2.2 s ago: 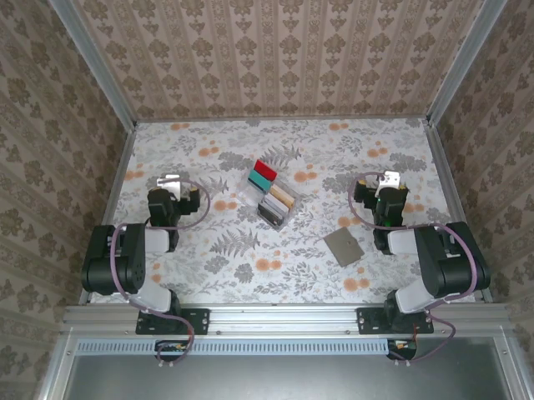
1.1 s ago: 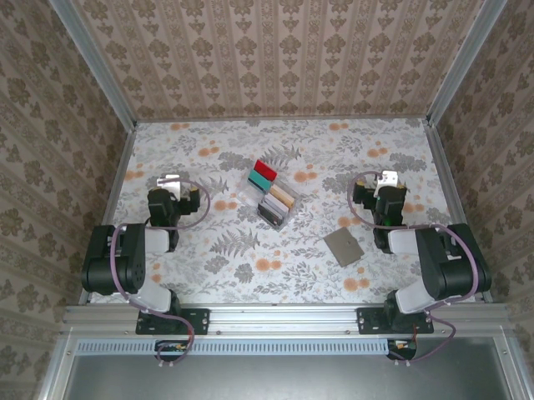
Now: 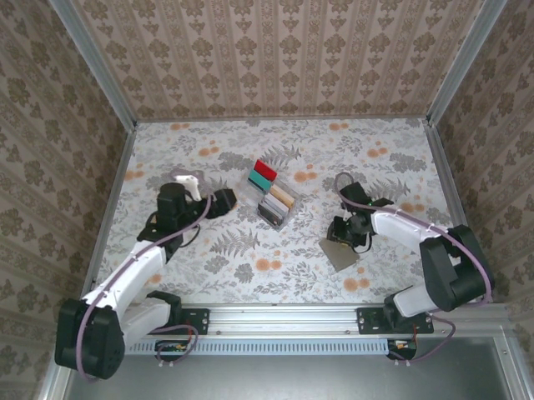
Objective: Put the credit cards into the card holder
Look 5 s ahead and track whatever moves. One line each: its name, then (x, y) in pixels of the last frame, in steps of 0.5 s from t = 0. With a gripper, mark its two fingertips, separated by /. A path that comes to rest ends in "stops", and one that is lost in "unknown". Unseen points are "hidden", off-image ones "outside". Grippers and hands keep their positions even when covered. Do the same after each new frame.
grey-beige card holder wallet: (340, 252) (316, 268) (315, 269) (313, 268) (311, 264) (310, 260) (309, 261) (304, 259) (300, 261) stops
robot's left gripper: (212, 197)/(233, 193) (266, 239)/(284, 240) (288, 261)/(302, 259) (297, 270)/(308, 267) (302, 263)/(308, 261) (303, 257)/(304, 257) (300, 259)/(300, 259) (292, 257)/(293, 257) (289, 258)/(289, 258) (266, 257)/(277, 256) (225, 229)/(240, 221)
robot's right gripper: (331, 239)/(340, 242) (321, 241)/(332, 246) (329, 266)/(335, 267) (324, 272)/(329, 273) (323, 271)/(328, 273) (316, 256)/(324, 258) (309, 260)/(320, 260) (324, 256)/(327, 256) (320, 259)/(326, 259) (313, 244)/(326, 243) (286, 215)/(298, 212)

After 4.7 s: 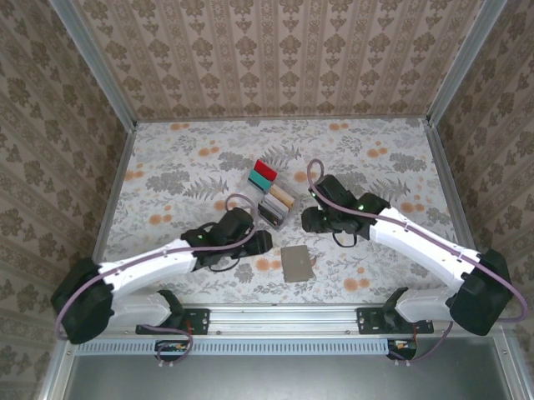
robot's left gripper: (256, 244)/(269, 241) (218, 232)/(233, 222) (214, 233)/(231, 220) (206, 236)/(224, 222) (201, 241)/(218, 226) (200, 242)/(217, 227) (200, 243)/(218, 228) (201, 243)/(219, 228) stops
robot's right gripper: (307, 222)/(319, 221) (275, 222)/(285, 217) (264, 215)/(273, 208) (265, 213)/(273, 206) (268, 212)/(274, 205) (270, 211)/(274, 206) (271, 210)/(276, 205) (272, 208)/(275, 204) (273, 206)/(275, 204) (272, 206)/(275, 203) (270, 211)/(277, 203)

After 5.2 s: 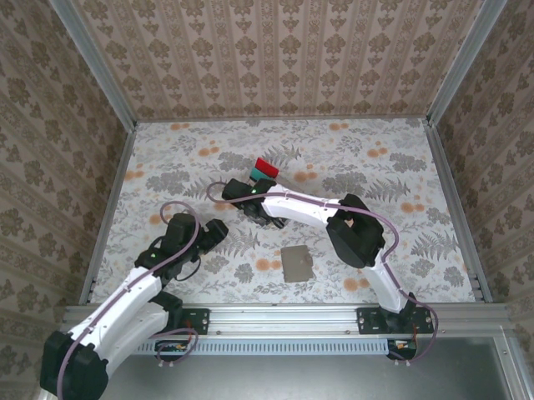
black credit card: (269, 216) hidden hidden hidden (265, 212) (267, 205) (272, 200) (277, 195) (281, 190) (282, 187) (282, 185)
robot's left gripper: (205, 243)/(222, 228) (205, 243)/(222, 228) (205, 243)/(222, 228) (205, 243)/(223, 228) (205, 243)/(223, 228) (208, 244)/(225, 229) (228, 222)/(243, 210) (267, 201)/(279, 191) (279, 191)/(282, 185) (282, 182)/(282, 182) (283, 178)/(283, 178)
robot's right gripper: (270, 211)/(277, 203) (275, 207)/(279, 202) (277, 204)/(279, 201) (278, 203)/(279, 201) (277, 202)/(277, 202) (279, 199)/(279, 199) (288, 193)/(288, 193) (294, 195)/(295, 196) (290, 191)/(290, 191) (291, 188)/(293, 193) (286, 183)/(290, 189)

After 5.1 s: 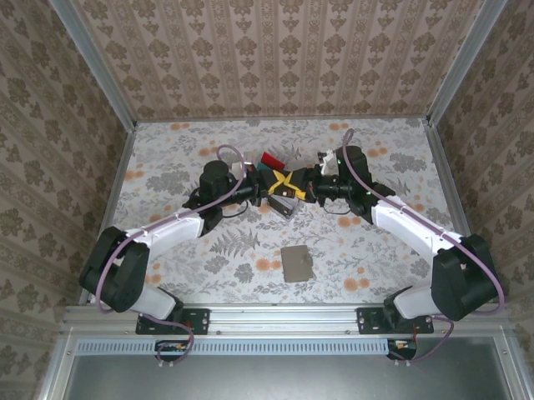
black credit card: (282, 184) (280, 186) (278, 186) (269, 187) (248, 194) (226, 204) (224, 208) (224, 209) (237, 206) (257, 198) (273, 192)
black credit card: (285, 184) (286, 186) (288, 187) (293, 188) (290, 194) (279, 203) stops
robot's left gripper: (284, 179)/(284, 179) (282, 181)/(282, 180) (279, 183)/(280, 181) (273, 184)/(273, 183) (242, 190)/(242, 189) (222, 203)/(222, 203) (220, 204)/(221, 204) (220, 206)/(220, 206) (224, 204)/(224, 204) (257, 193)/(257, 193) (271, 186)/(271, 186)
robot's right gripper: (285, 183)/(288, 188) (287, 184)/(290, 188) (289, 185)/(291, 187) (294, 185)/(295, 186) (291, 186)/(291, 186) (281, 203)/(281, 202) (278, 201)/(279, 200) (276, 200)/(279, 197) (276, 196)/(280, 191) (291, 195)/(299, 197) (280, 191)/(284, 195)

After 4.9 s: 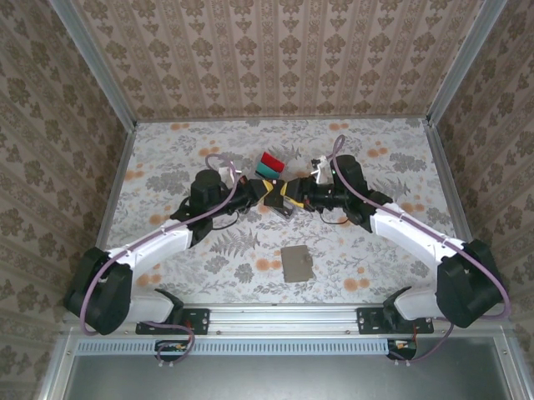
black credit card: (273, 193) (275, 192) (285, 216) (302, 249) (320, 259) (321, 261) (321, 261) (320, 261) stops
robot's left gripper: (271, 187)/(271, 187) (271, 184)/(271, 184) (259, 204)/(267, 196) (258, 229)/(272, 223) (263, 243)/(280, 239) (267, 246)/(287, 243) (269, 250)/(290, 248) (263, 254)/(288, 251) (273, 253)/(301, 254) (271, 254)/(301, 258) (272, 256)/(301, 261)
robot's right gripper: (282, 192)/(287, 196) (277, 189)/(278, 191) (293, 205)/(293, 205) (307, 248)/(308, 248) (323, 257)/(324, 257) (324, 258)/(324, 258) stops

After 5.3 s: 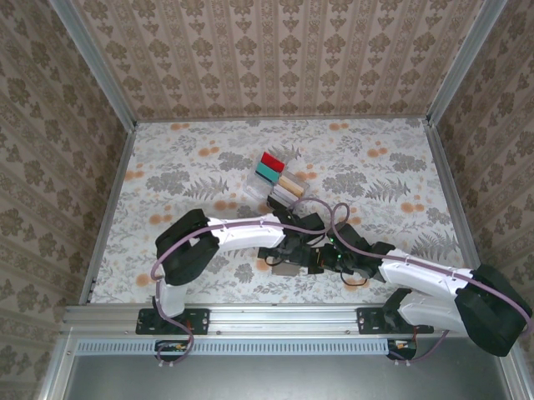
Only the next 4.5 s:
black credit card: (315, 261) (315, 259) (319, 256) (310, 251) (301, 248) (293, 248) (285, 248) (285, 250) (298, 245) (313, 244)
robot's left gripper: (269, 254)/(297, 260) (270, 247)/(288, 251) (265, 245)/(265, 245) (264, 242)/(264, 242) (265, 242)/(265, 242) (267, 245)/(267, 245) (267, 247)/(268, 247) (252, 246)/(269, 242) (258, 248)/(270, 245) (261, 248)/(270, 247)
robot's right gripper: (322, 261)/(322, 261) (322, 259)/(322, 259) (322, 255)/(322, 255) (310, 246)/(310, 246) (307, 247)/(307, 247) (299, 247)/(300, 247) (287, 246)/(287, 246) (288, 248)/(289, 248) (296, 242)/(297, 242) (316, 242)/(317, 242)

